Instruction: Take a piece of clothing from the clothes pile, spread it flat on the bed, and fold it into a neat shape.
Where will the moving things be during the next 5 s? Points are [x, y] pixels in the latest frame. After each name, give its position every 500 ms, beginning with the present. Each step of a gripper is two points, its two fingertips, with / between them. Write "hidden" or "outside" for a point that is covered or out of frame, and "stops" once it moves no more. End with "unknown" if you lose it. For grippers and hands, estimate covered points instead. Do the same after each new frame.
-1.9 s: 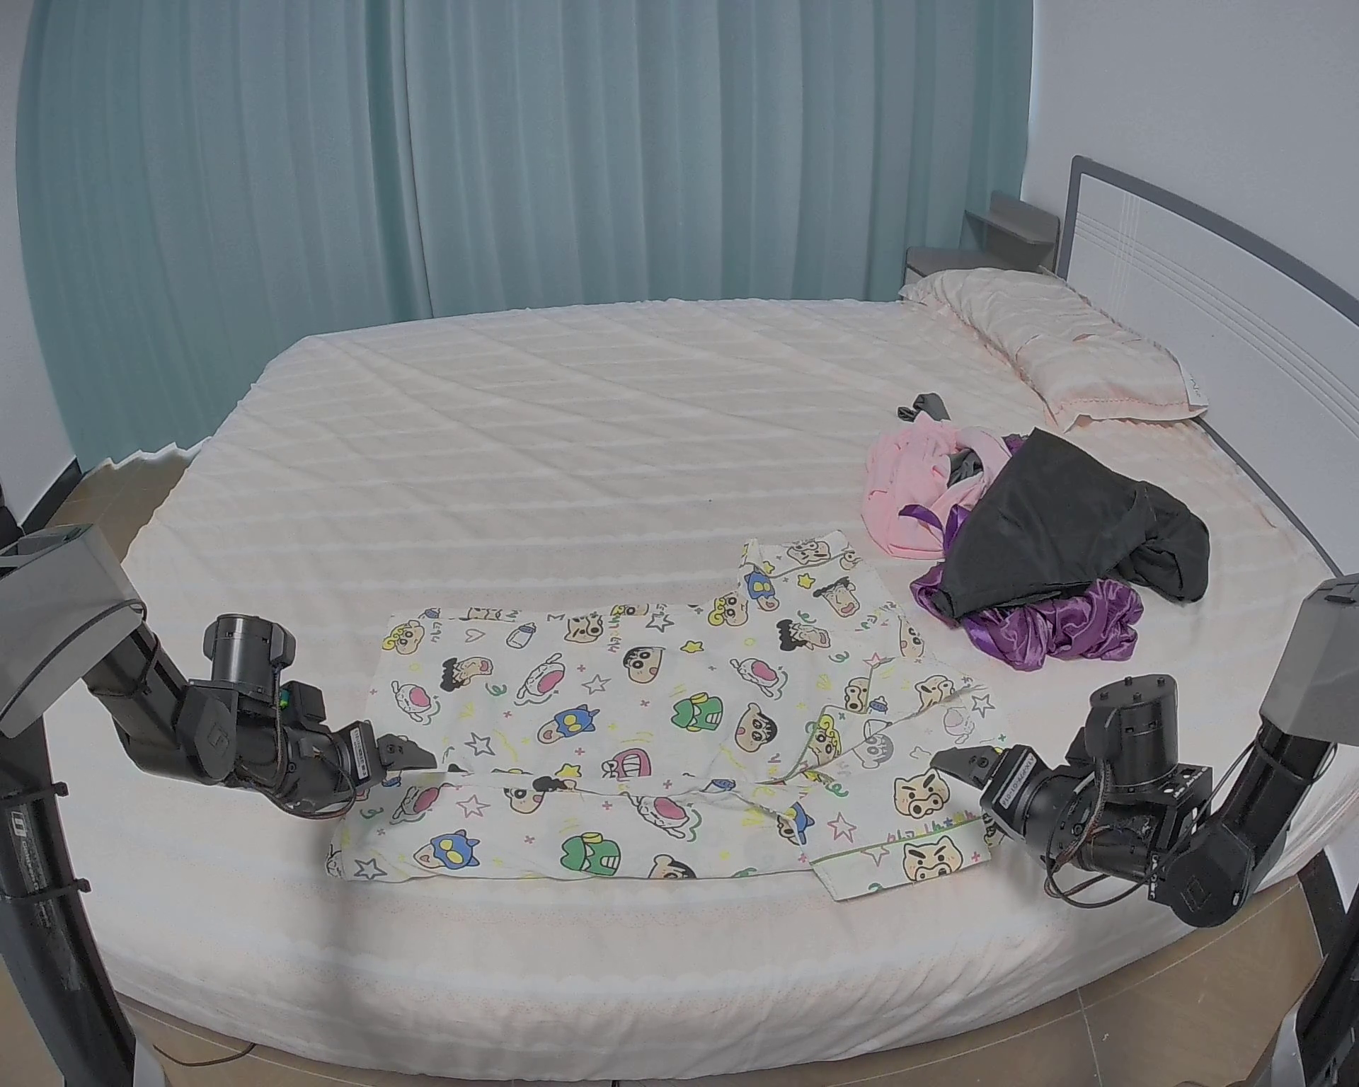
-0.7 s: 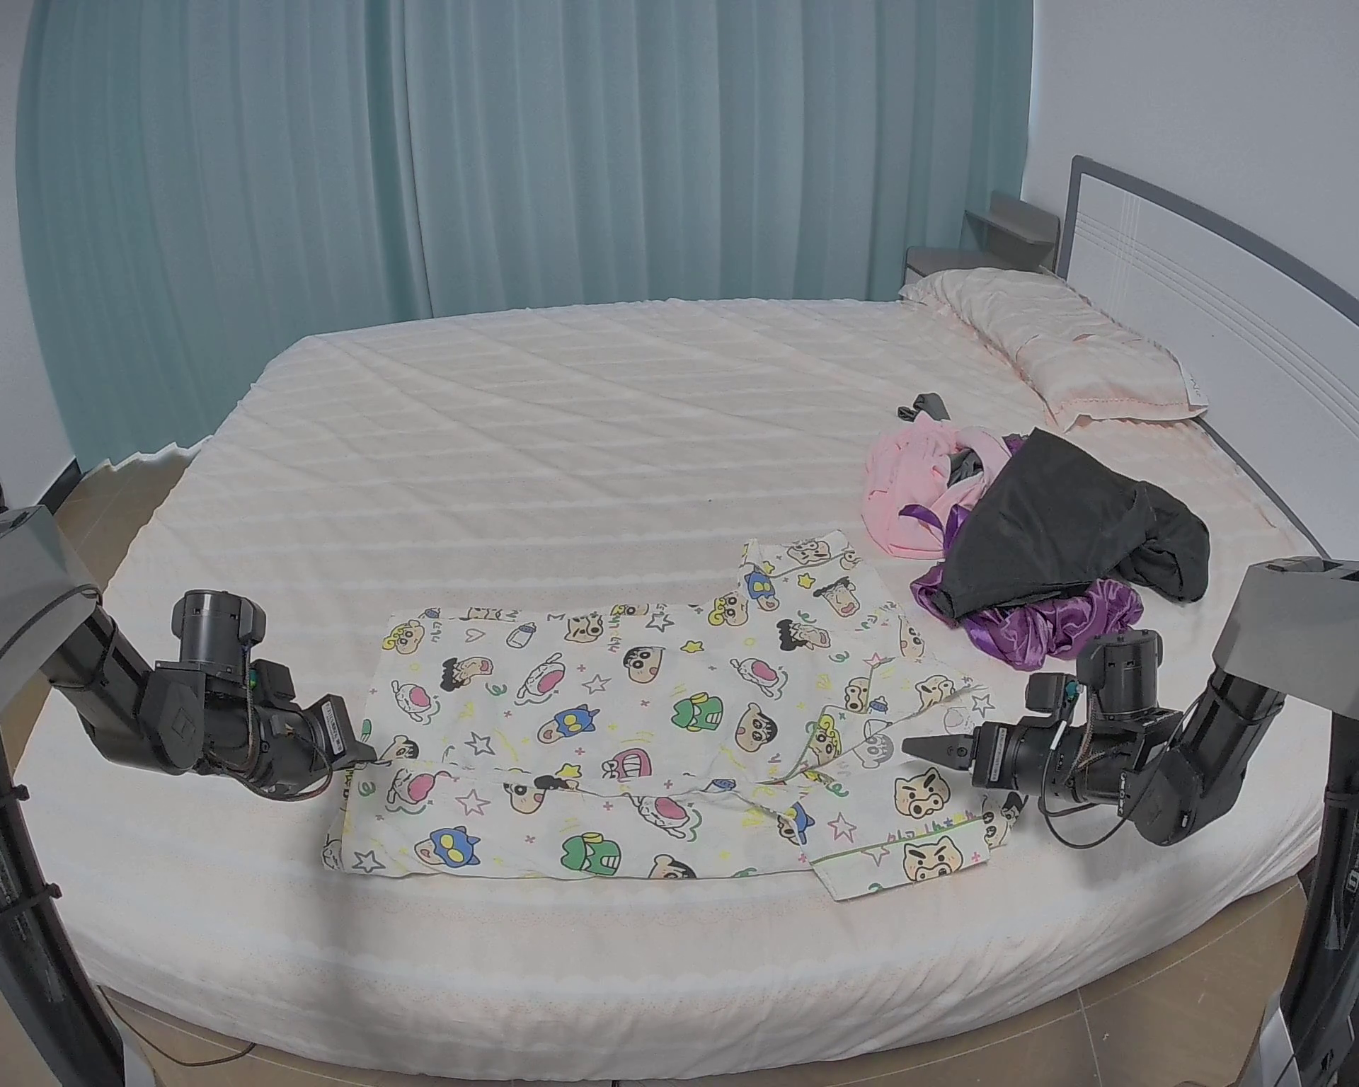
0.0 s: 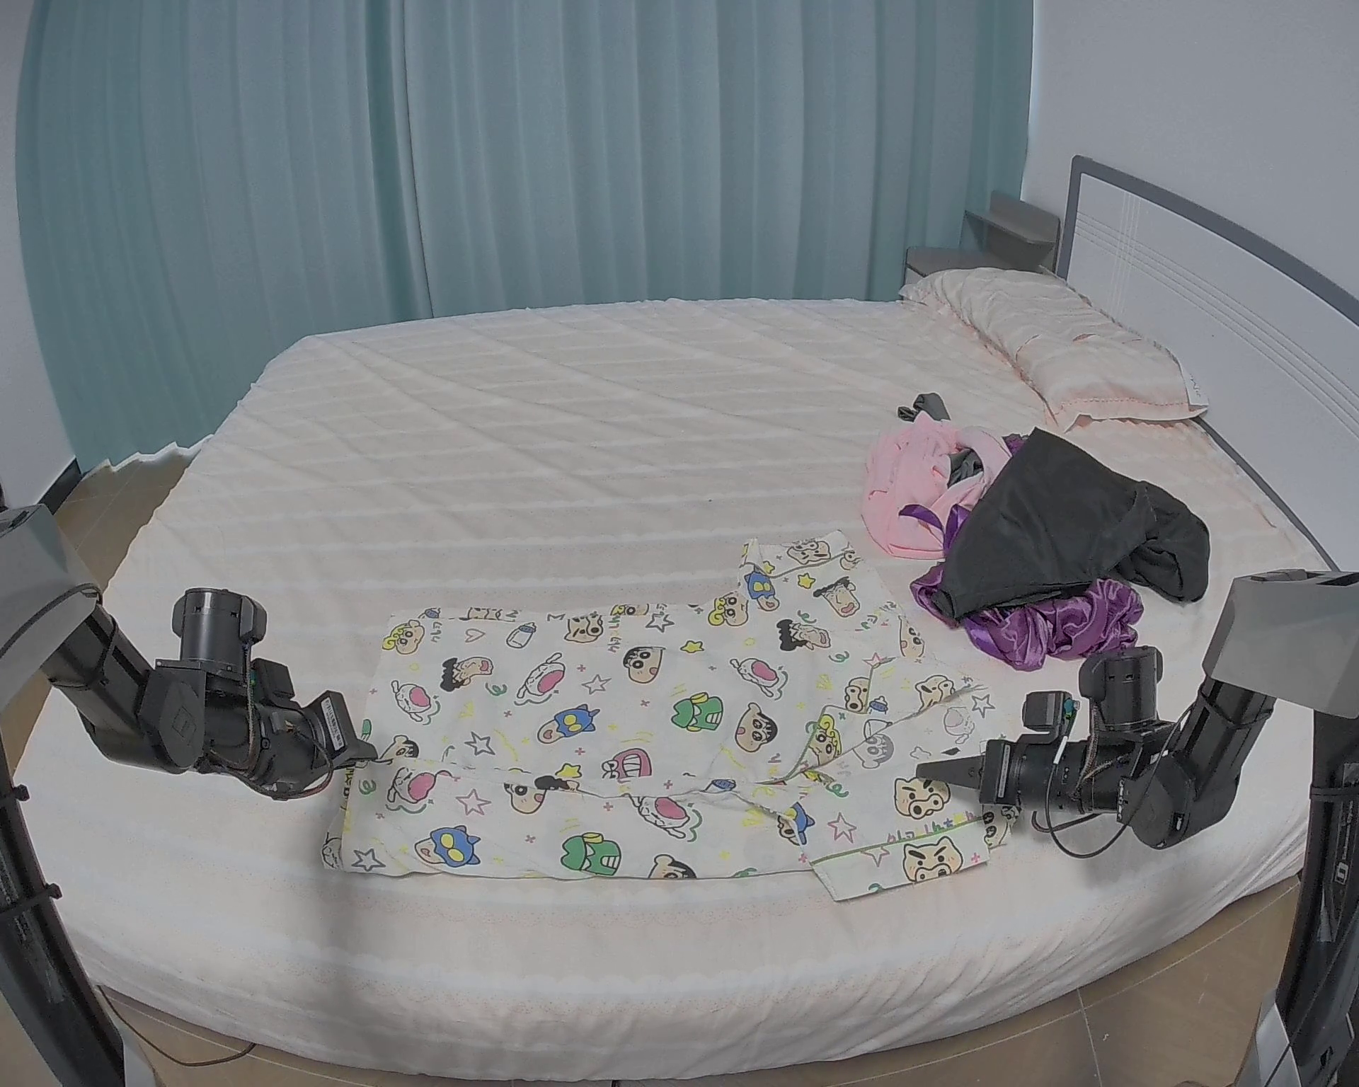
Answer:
white cartoon-print pajama shirt: [679, 737] [679, 732] [677, 724] [677, 724] [677, 724] [677, 724] [679, 751] [681, 798] [682, 817] stops
robot's left gripper: [371, 756]/[374, 754] [357, 757]/[360, 754] [362, 755]/[365, 752] [374, 754]/[377, 752] [350, 767]/[402, 720] [302, 754]/[358, 688] [262, 775]/[312, 694] [276, 800]/[322, 715] [286, 811]/[333, 727] [298, 816]/[344, 732] [296, 817]/[342, 733]
robot's right gripper: [919, 767]/[943, 771] [943, 742]/[945, 742] [938, 704]/[940, 704] [920, 712]/[923, 713] [902, 705]/[950, 717] [972, 674]/[1029, 708] [1018, 711]/[1078, 755] [1018, 747]/[1076, 793] [1014, 760]/[1073, 805] stops

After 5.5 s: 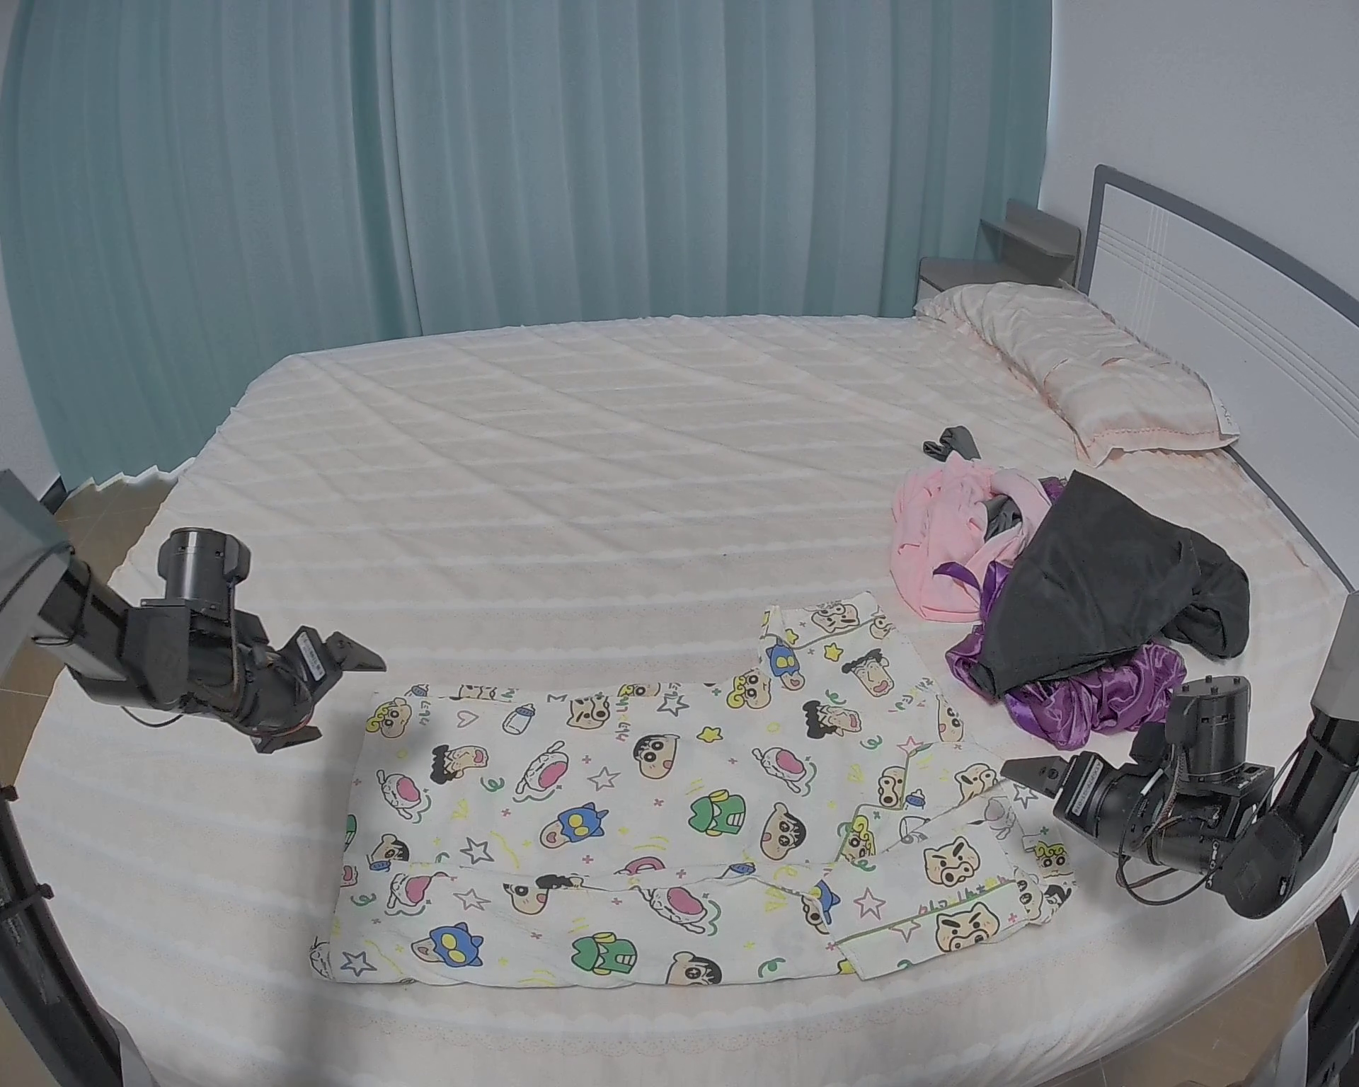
robot's left gripper: [318, 733]/[379, 669] [375, 700]/[447, 659] [372, 711]/[446, 678] [371, 707]/[444, 674] [398, 703]/[436, 684] [403, 685]/[407, 683] [389, 694]/[393, 692] [389, 699]/[392, 697] [388, 694]/[392, 691] [381, 665]/[385, 663] [378, 664]/[382, 662]
robot's right gripper: [1007, 768]/[1067, 811] [993, 783]/[1057, 822] [989, 786]/[1054, 825] [987, 788]/[1051, 828] [967, 748]/[1032, 789] [908, 613]/[976, 659] [875, 598]/[943, 641] [837, 632]/[897, 662] [887, 646]/[890, 648] [904, 604]/[907, 605] [883, 619]/[917, 639]

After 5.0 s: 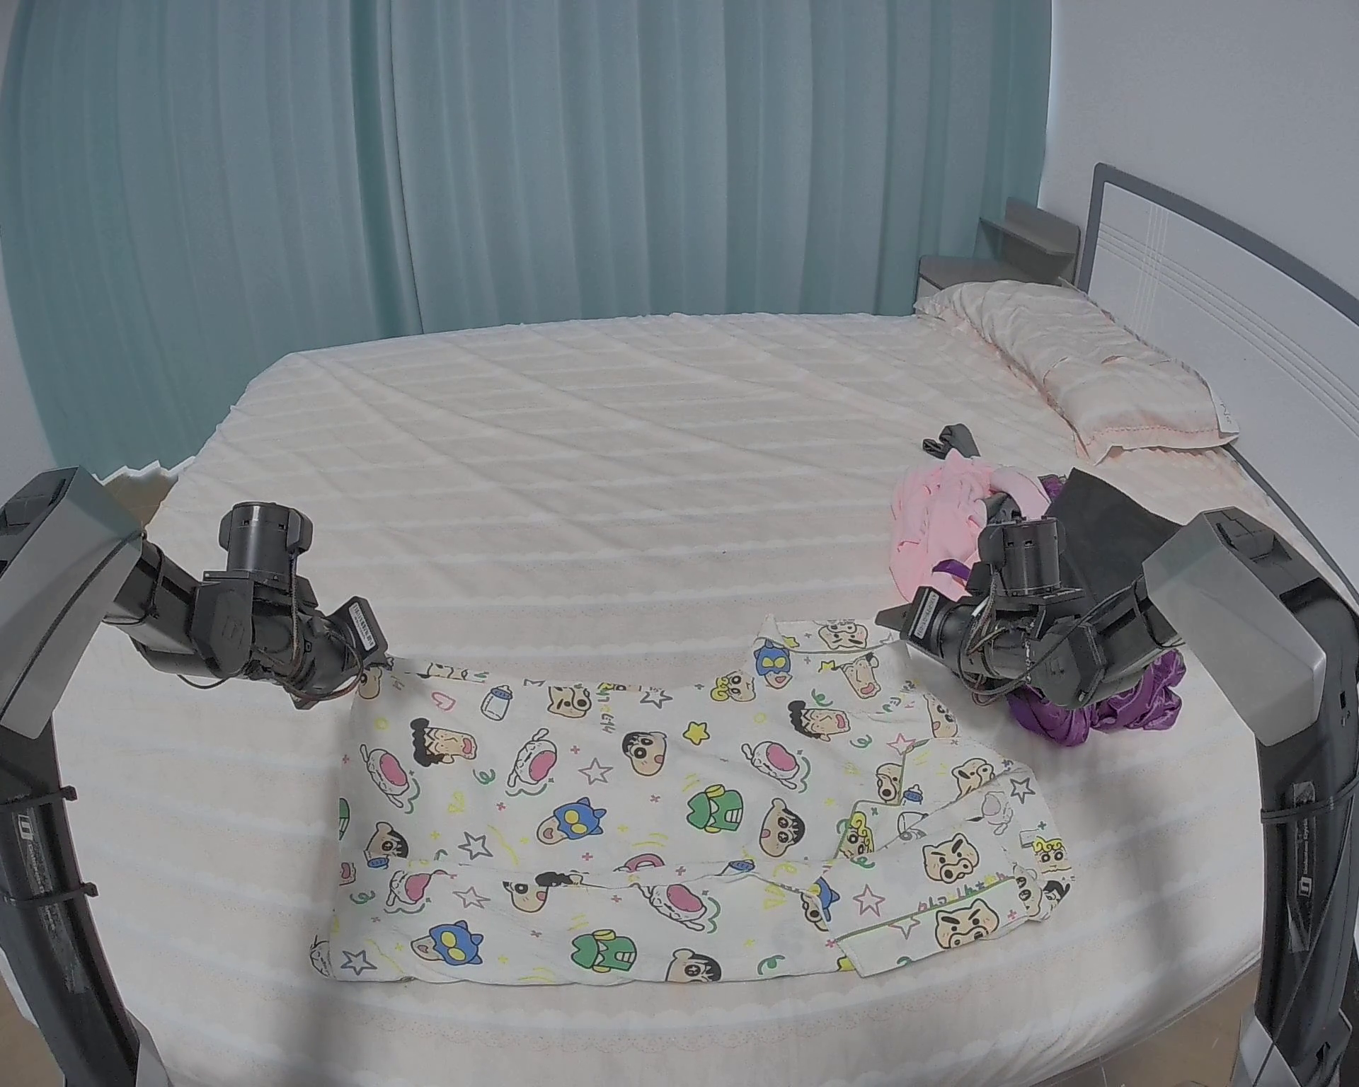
white cartoon-print pajama shirt: [690, 815] [690, 815] [690, 815] [689, 814] [688, 813] [689, 828] [695, 856] [699, 870] stops
robot's left gripper: [378, 664]/[382, 662] [378, 668]/[382, 665] [379, 669]/[383, 667] [377, 661]/[380, 658] [374, 654]/[377, 651] [364, 678]/[368, 675] [353, 781]/[357, 779] [342, 860]/[393, 839] [332, 878]/[401, 838] stops
robot's right gripper: [883, 619]/[917, 639] [859, 626]/[925, 661] [888, 661]/[891, 662] [902, 624]/[905, 625] [909, 620]/[912, 622] [920, 645]/[923, 646] [947, 732]/[949, 733] [935, 779]/[975, 803] [943, 755]/[990, 799] [960, 772]/[965, 776] [985, 805]/[987, 806]

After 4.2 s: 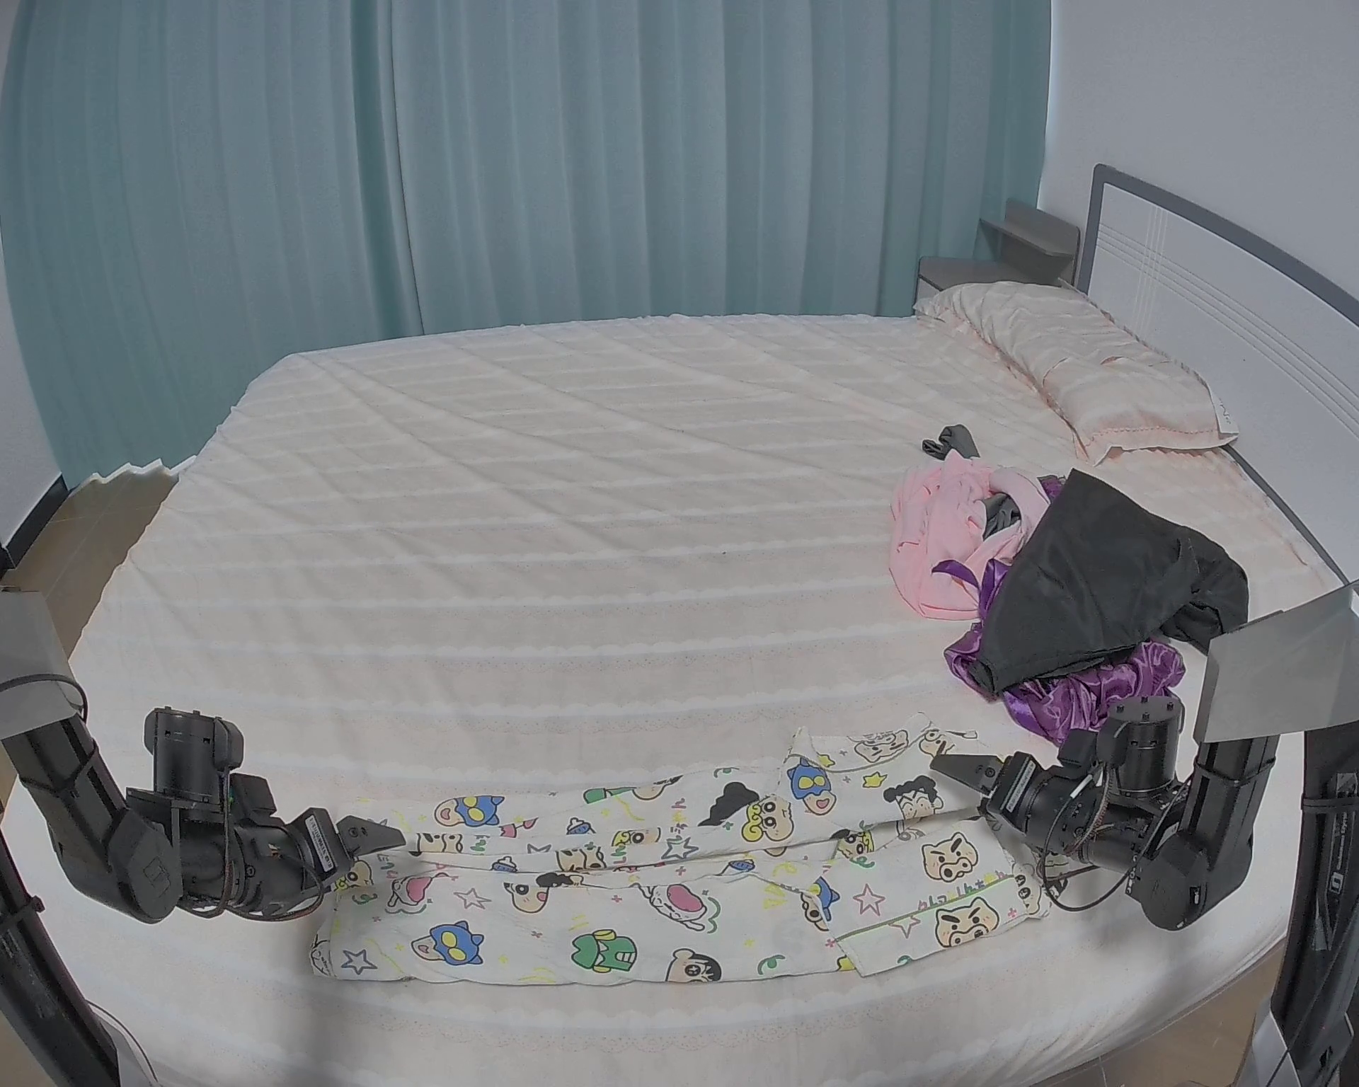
robot's left gripper: [332, 883]/[399, 840] [337, 888]/[402, 842] [338, 890]/[402, 844] [336, 887]/[395, 837] [326, 875]/[377, 819] [329, 872]/[379, 815] [298, 835]/[346, 766] [320, 864]/[385, 822] [337, 854]/[399, 817] [367, 848]/[373, 844] [363, 826]/[366, 824]
robot's right gripper: [937, 760]/[983, 802] [968, 784]/[970, 786] [986, 809]/[989, 812] [989, 728]/[1034, 773] [877, 725]/[936, 762] [894, 747]/[952, 785] [925, 720]/[982, 763] [927, 724]/[984, 768] [923, 726]/[980, 769] [920, 729]/[977, 772] [908, 725]/[969, 765]

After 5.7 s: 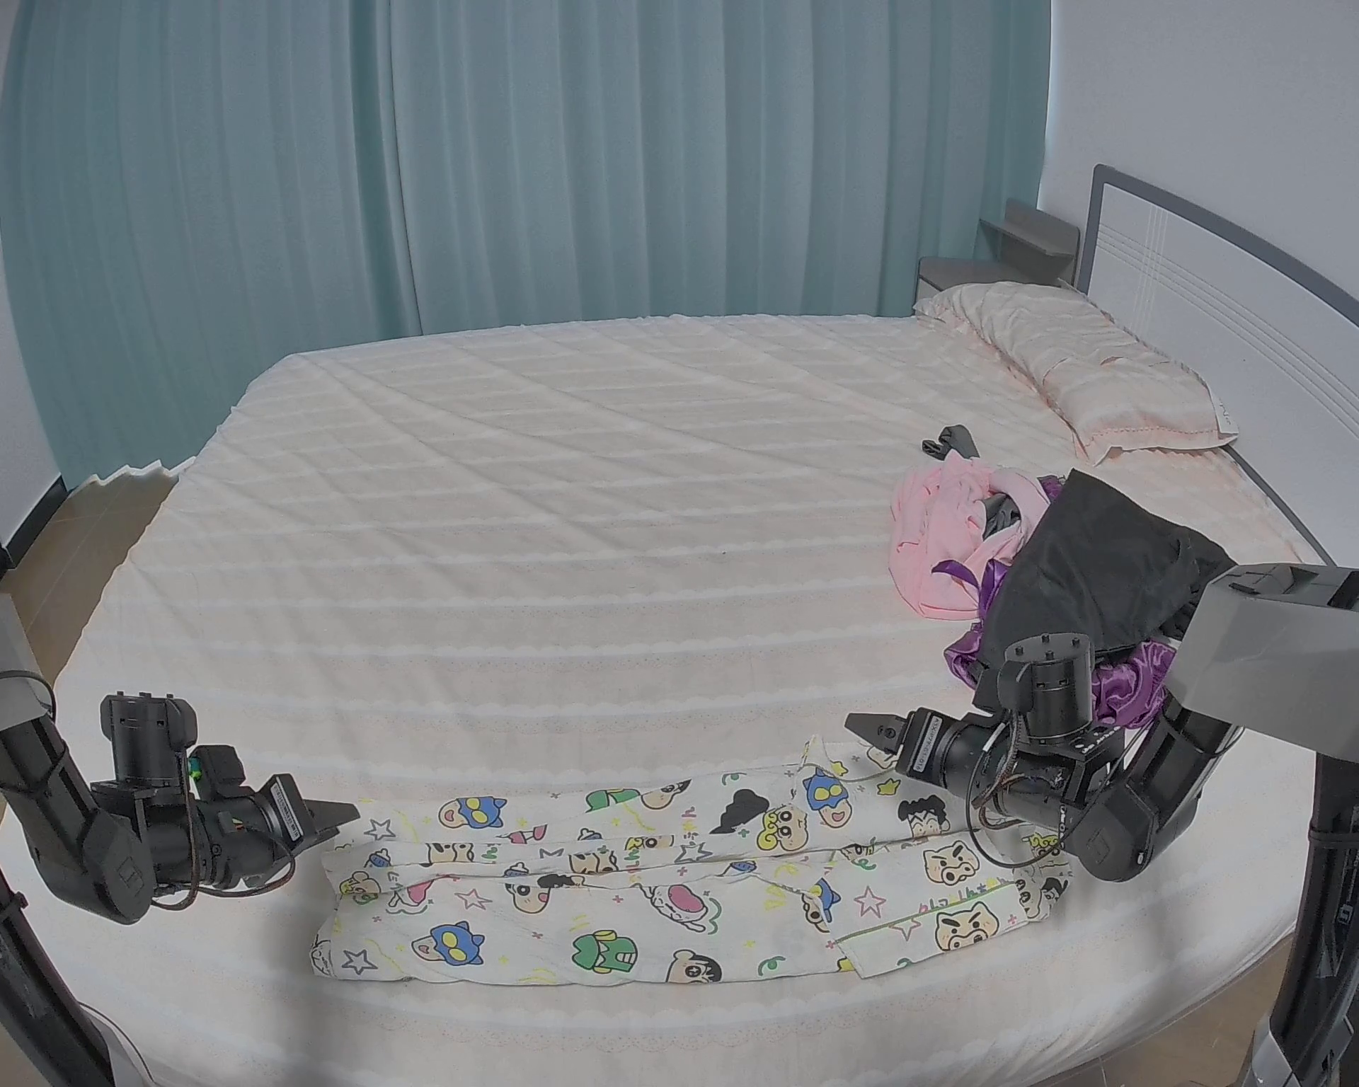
white cartoon-print pajama shirt: [699, 870] [699, 870] [699, 870] [699, 870] [690, 864] [675, 851] [690, 864] [693, 867] [695, 869] [696, 870] [691, 859]
robot's left gripper: [338, 827]/[354, 814] [300, 864]/[364, 837] [340, 872]/[390, 857] [355, 858]/[359, 857] [347, 750]/[350, 749] [364, 676]/[367, 675] [337, 761]/[340, 760] [344, 876]/[347, 876] [349, 893]/[352, 893] [349, 890]/[352, 890] [337, 810]/[340, 809]
robot's right gripper: [853, 719]/[929, 746] [852, 732]/[930, 755] [850, 732]/[927, 755] [850, 738]/[929, 760] [848, 741]/[927, 763] [842, 745]/[920, 768] [843, 753]/[921, 775] [865, 730]/[941, 758] [923, 745]/[993, 786] [915, 770]/[965, 802] [951, 757]/[954, 759]

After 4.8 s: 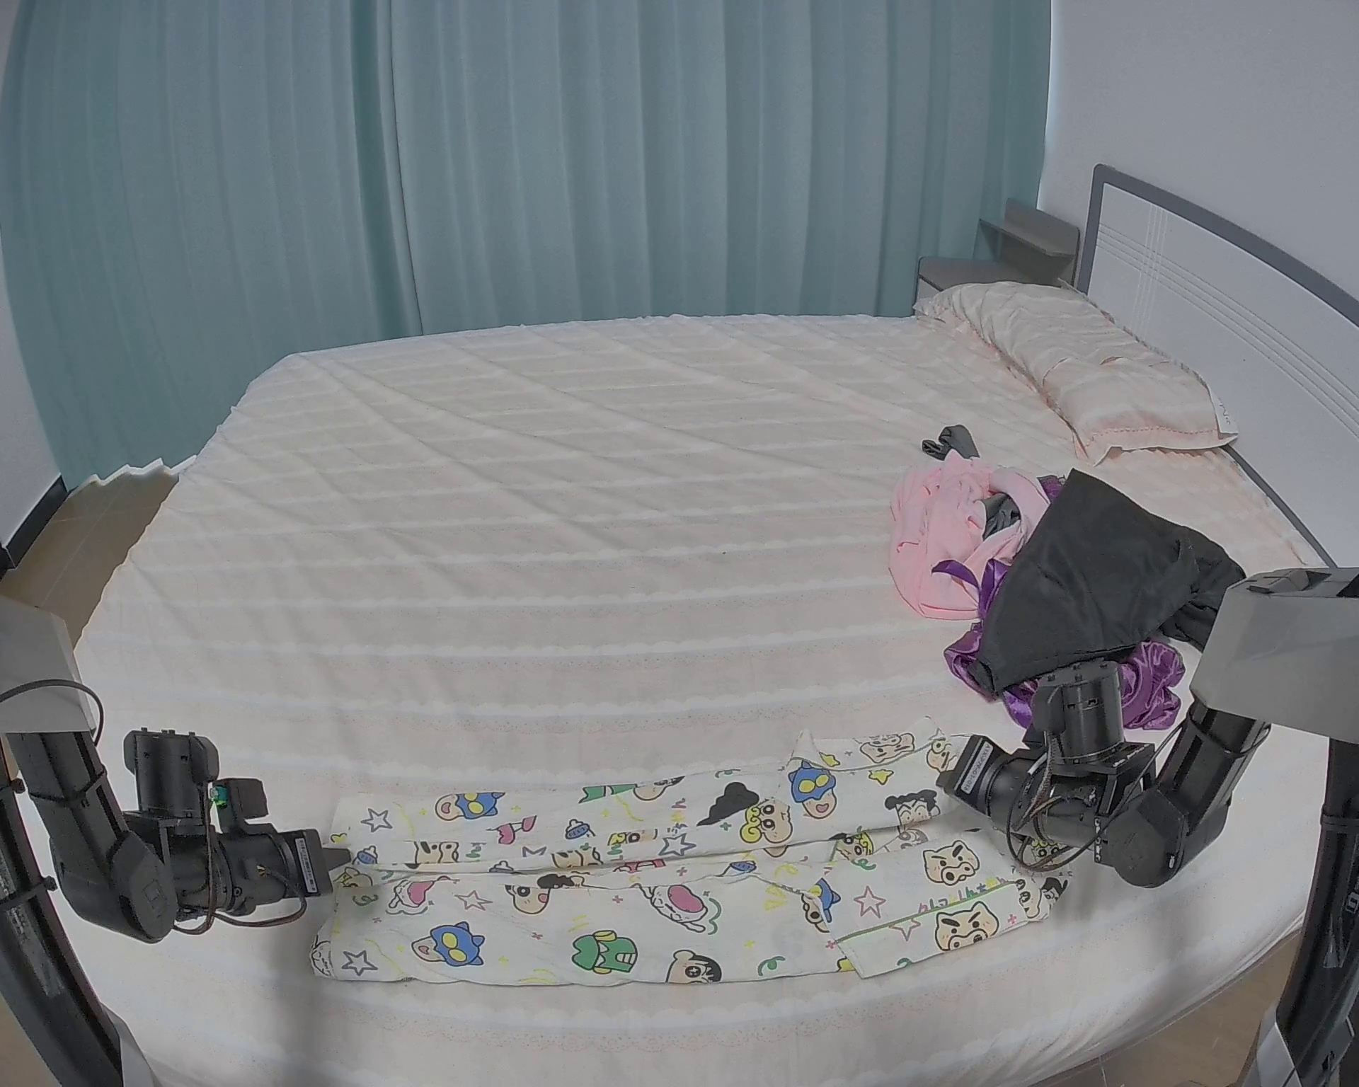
white cartoon-print pajama shirt: [694, 868] [686, 845] [681, 835] [687, 857] stops
robot's left gripper: [344, 857]/[347, 857] [334, 721]/[337, 719] [343, 669]/[346, 666] [339, 767]/[342, 765] [347, 855]/[350, 854] [302, 886]/[373, 852] [272, 867]/[326, 813] [273, 800]/[324, 742] [330, 799]/[387, 746] [352, 806]/[404, 770] [369, 775]/[372, 772]
robot's right gripper: [942, 778]/[945, 780] [954, 717]/[956, 719] [956, 692]/[959, 695] [968, 757]/[971, 759] [972, 830]/[976, 832] [961, 795]/[1026, 837] [930, 737]/[994, 787] [916, 775]/[976, 827] [922, 789]/[981, 839] stops

